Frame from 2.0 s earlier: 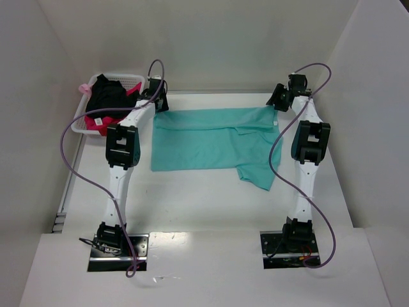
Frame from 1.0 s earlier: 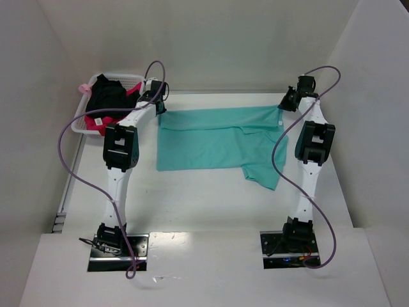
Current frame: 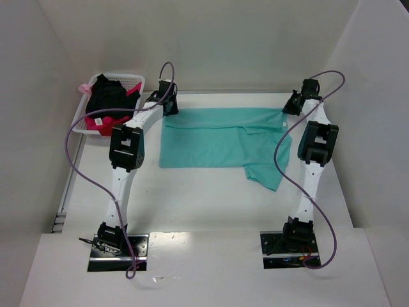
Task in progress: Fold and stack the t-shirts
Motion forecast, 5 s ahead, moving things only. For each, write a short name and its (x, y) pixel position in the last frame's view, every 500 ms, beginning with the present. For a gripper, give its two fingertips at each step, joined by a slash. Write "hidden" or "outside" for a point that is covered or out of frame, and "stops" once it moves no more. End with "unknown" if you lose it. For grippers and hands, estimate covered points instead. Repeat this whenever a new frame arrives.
robot's left gripper: (168, 112)/(174, 111) (161, 114)/(171, 113) (158, 114)/(174, 112) (162, 107)/(180, 105) (199, 124)/(214, 128) (201, 117)/(216, 120) (229, 127)/(242, 131) (216, 120)/(231, 124) (195, 118)/(211, 119) (194, 118)/(209, 119) (190, 118)/(206, 119)
robot's right gripper: (283, 111)/(283, 111) (284, 112)/(284, 112) (281, 107)/(289, 112) (286, 98)/(300, 106) (275, 119)/(286, 125) (275, 122)/(286, 127) (276, 127)/(285, 131) (275, 123)/(284, 127) (272, 120)/(283, 126) (271, 123)/(283, 129) (271, 122)/(280, 127)

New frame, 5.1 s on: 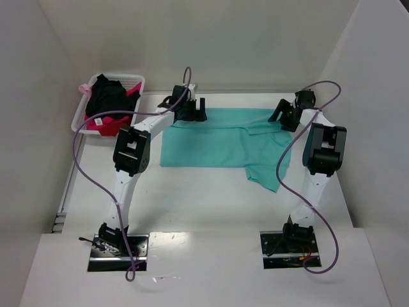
robot's left gripper: (190, 118)/(206, 118) (190, 118)/(206, 119) (191, 118)/(206, 119) (189, 117)/(204, 118) (189, 117)/(204, 118) (189, 118)/(204, 118) (189, 117)/(204, 118) (187, 113)/(202, 113) (186, 111)/(202, 111) (186, 110)/(202, 110) (179, 124)/(195, 124)
robot's right gripper: (269, 121)/(281, 128) (267, 122)/(281, 129) (270, 125)/(282, 130) (272, 127)/(282, 132) (275, 126)/(279, 128) (277, 128)/(278, 128) (275, 136)/(276, 136) (275, 138)/(275, 138) (272, 143)/(272, 143) (271, 144)/(278, 148) (277, 130)/(290, 138)

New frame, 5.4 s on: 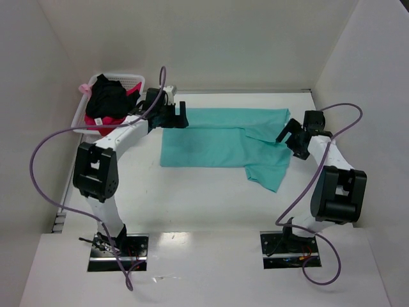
robot's left gripper: (170, 124)/(187, 124) (160, 137)/(179, 136) (159, 140)/(178, 138) (159, 142)/(178, 140) (160, 141)/(178, 140) (159, 142)/(177, 140) (158, 142)/(176, 140) (158, 145)/(176, 142) (158, 157)/(175, 152) (158, 159)/(173, 155) (160, 161)/(170, 158)
robot's right gripper: (277, 142)/(293, 154) (271, 152)/(285, 168) (270, 159)/(281, 176) (270, 170)/(280, 189) (272, 178)/(281, 196) (272, 185)/(278, 196) (275, 189)/(276, 191) (276, 185)/(276, 185) (277, 174)/(277, 174) (277, 170)/(277, 170) (277, 166)/(277, 166)

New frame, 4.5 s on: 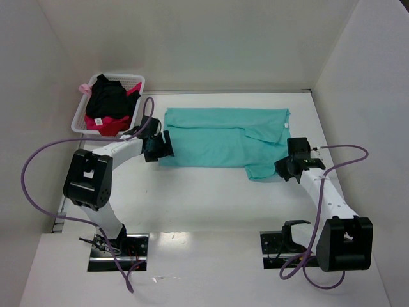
teal t-shirt: (229, 140) (229, 139) (229, 139) (229, 139) (228, 138) (228, 131) (228, 130) (228, 128) stops
robot's left gripper: (158, 160)/(173, 155) (160, 161)/(170, 158) (157, 165)/(169, 162) (162, 165)/(163, 165) (164, 157)/(164, 157) (166, 137)/(166, 137) (165, 129)/(165, 129) (166, 123)/(166, 123) (165, 122)/(165, 122) (160, 120)/(163, 119) (156, 121)/(169, 116)
robot's right gripper: (277, 170)/(277, 170) (277, 166)/(277, 166) (277, 166)/(277, 166) (277, 166)/(277, 166) (279, 154)/(279, 154) (281, 134)/(281, 134) (282, 121)/(282, 121) (280, 113)/(280, 113) (280, 111)/(280, 111) (277, 111)/(277, 111) (275, 108)/(275, 108)

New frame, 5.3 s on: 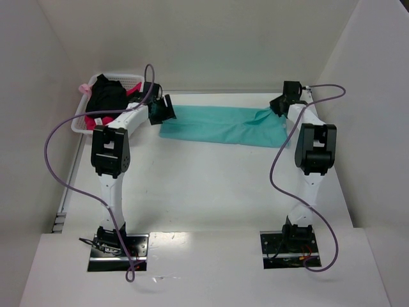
robot's left gripper: (162, 122)/(175, 117) (163, 121)/(177, 116) (164, 117)/(179, 113) (165, 124)/(180, 120) (165, 123)/(180, 119) (165, 111)/(179, 107) (165, 110)/(179, 105) (167, 118)/(181, 114) (167, 122)/(181, 118) (168, 119)/(182, 115) (170, 109)/(184, 104)
robot's right gripper: (272, 106)/(272, 106) (272, 93)/(279, 104) (260, 105)/(263, 108) (248, 107)/(251, 109) (249, 108)/(251, 109) (250, 108)/(252, 109) (250, 107)/(253, 109) (251, 108)/(254, 110) (252, 105)/(255, 106) (253, 108)/(255, 110) (255, 115)/(257, 117)

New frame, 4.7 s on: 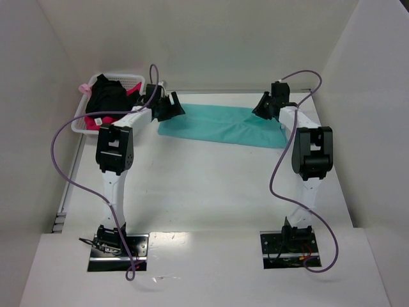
teal t-shirt: (225, 125) (225, 125) (225, 125) (225, 125) (225, 125) (225, 125) (225, 125) (225, 125) (227, 126) (229, 129) (231, 132)
robot's left gripper: (171, 117)/(184, 112) (169, 109)/(183, 104) (167, 112)/(182, 109) (162, 106)/(178, 106) (163, 113)/(180, 112) (162, 113)/(179, 113) (163, 112)/(180, 117) (172, 108)/(184, 122) (178, 110)/(189, 122) (176, 116)/(187, 127) (186, 124)/(196, 138)
robot's right gripper: (253, 112)/(256, 113) (254, 115)/(256, 117) (251, 113)/(253, 114) (250, 100)/(252, 102) (258, 111)/(260, 112) (256, 117)/(258, 118) (252, 110)/(261, 114) (258, 91)/(276, 99) (256, 107)/(274, 115) (255, 112)/(272, 119) (255, 116)/(273, 124)

